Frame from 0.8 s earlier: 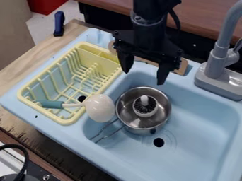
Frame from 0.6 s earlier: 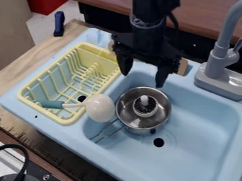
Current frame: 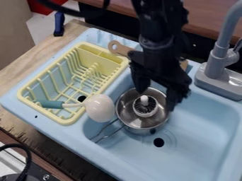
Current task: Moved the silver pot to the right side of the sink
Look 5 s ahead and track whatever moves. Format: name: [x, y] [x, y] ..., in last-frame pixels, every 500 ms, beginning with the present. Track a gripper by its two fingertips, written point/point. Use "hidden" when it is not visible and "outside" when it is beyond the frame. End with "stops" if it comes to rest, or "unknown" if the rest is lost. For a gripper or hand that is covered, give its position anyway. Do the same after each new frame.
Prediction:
silver pot with wire handle: [142, 112] [142, 112] [142, 112] [142, 112] [142, 112] [142, 112] [142, 111] [160, 122] [177, 135] [182, 143] [185, 151]
round white brush with black bristles: [145, 106] [145, 106] [145, 106] [145, 106] [145, 106] [145, 106] [145, 105] [160, 113] [176, 125] [182, 132] [186, 141]
black robot gripper: [141, 93]/[170, 111] [145, 108]/[172, 128] [147, 119]/[172, 140] [145, 125]/[166, 143] [155, 127]/[161, 135] [156, 124]/[162, 132] [157, 122]/[163, 129] [176, 133]/[182, 141] [194, 151]/[200, 159] [197, 166]/[203, 175] [184, 165]/[209, 180]

